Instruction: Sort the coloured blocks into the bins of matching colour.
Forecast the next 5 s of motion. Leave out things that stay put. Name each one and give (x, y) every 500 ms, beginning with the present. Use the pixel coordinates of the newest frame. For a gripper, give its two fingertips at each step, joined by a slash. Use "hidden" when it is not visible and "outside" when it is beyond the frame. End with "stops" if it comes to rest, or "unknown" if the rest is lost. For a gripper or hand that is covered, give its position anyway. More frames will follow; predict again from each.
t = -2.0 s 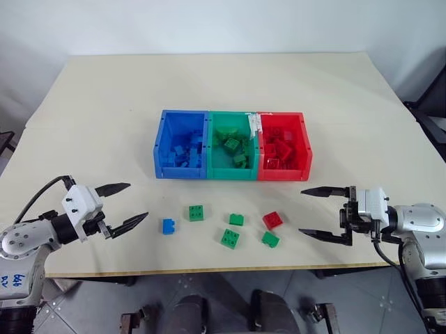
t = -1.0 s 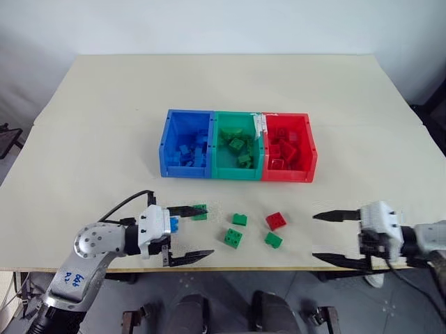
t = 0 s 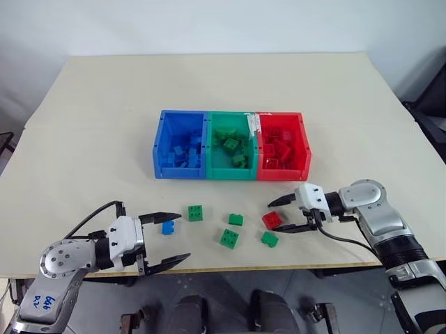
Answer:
red block: (272, 221) (276, 174) (275, 131) (271, 132) (268, 134) (275, 135) (275, 135) hidden (268, 133) stops
small green block: (270, 239) (270, 239) (270, 239) (270, 239) (270, 239) (272, 237) (260, 194) (241, 143) (234, 151) stops
left gripper: (182, 216)/(191, 254) (177, 203)/(189, 239) (173, 191)/(188, 223) (185, 192)/(196, 226) (188, 205)/(194, 242) (181, 220)/(185, 260) (170, 209)/(180, 246) (157, 200)/(172, 233) (168, 196)/(181, 230) (182, 195)/(192, 230) (164, 211)/(173, 245)
right gripper: (268, 206)/(272, 230) (282, 158)/(276, 178) (295, 116)/(279, 138) (315, 158)/(305, 187) (306, 204)/(307, 239) (275, 224)/(275, 250) (261, 188)/(256, 200) (249, 127)/(237, 145) (276, 141)/(264, 170) (315, 185)/(307, 215) (255, 192)/(253, 222)

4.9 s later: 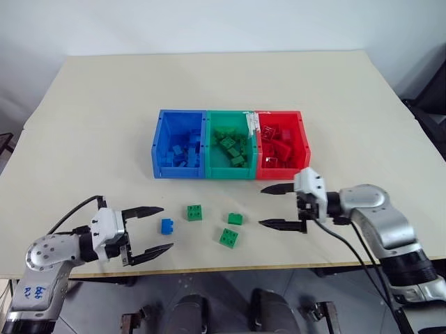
small green block: (235, 219) (232, 218) (232, 177) (232, 136) (230, 147) (231, 148) (231, 148) (230, 148) (226, 148) (223, 152) (220, 156)
square green block: (227, 238) (227, 238) (225, 239) (224, 239) (227, 239) (228, 239) (228, 239) (227, 233) (230, 147) (224, 144) (228, 145)
left gripper: (164, 209)/(174, 244) (160, 216)/(170, 251) (158, 209)/(171, 243) (156, 202)/(171, 234) (171, 196)/(182, 230) (185, 199)/(192, 235) (172, 220)/(179, 258) (171, 220)/(178, 257) (167, 205)/(179, 238) (171, 201)/(183, 233) (181, 199)/(191, 231)
right gripper: (260, 191)/(258, 222) (235, 196)/(233, 223) (235, 162)/(230, 183) (235, 128)/(226, 143) (294, 159)/(284, 187) (294, 192)/(292, 227) (243, 220)/(244, 256) (227, 223)/(226, 244) (233, 141)/(224, 155) (248, 140)/(239, 161) (268, 172)/(265, 202)

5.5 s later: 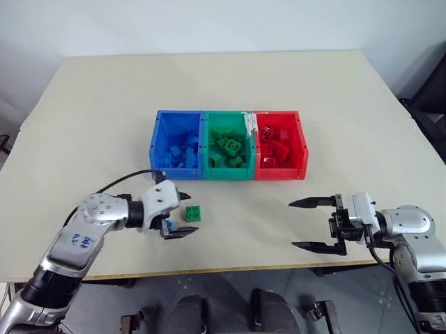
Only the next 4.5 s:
red block: (266, 133) (270, 134) (276, 134) (268, 134) (268, 134) (268, 134) (268, 134) (267, 133) stops
square green block: (192, 214) (197, 216) (232, 127) (226, 143) (226, 143) (226, 143) (226, 143) (225, 143) stops
blue block: (166, 228) (169, 226) (173, 223) (167, 226) (167, 226) (167, 226) (167, 226) (172, 193) (176, 161) (178, 148)
left gripper: (192, 197)/(199, 228) (195, 210)/(199, 225) (224, 124)/(237, 135) (217, 129)/(236, 154) (201, 159)/(214, 184) (185, 189)/(193, 214) (174, 217)/(176, 236) (161, 185)/(172, 205) (149, 154)/(168, 173) (118, 149)/(145, 166)
right gripper: (289, 205)/(291, 243) (284, 208)/(285, 247) (305, 174)/(285, 202) (301, 168)/(280, 198) (292, 182)/(280, 214) (284, 195)/(279, 230) (277, 207)/(279, 243) (285, 189)/(278, 222) (292, 172)/(277, 202) (305, 160)/(284, 186)

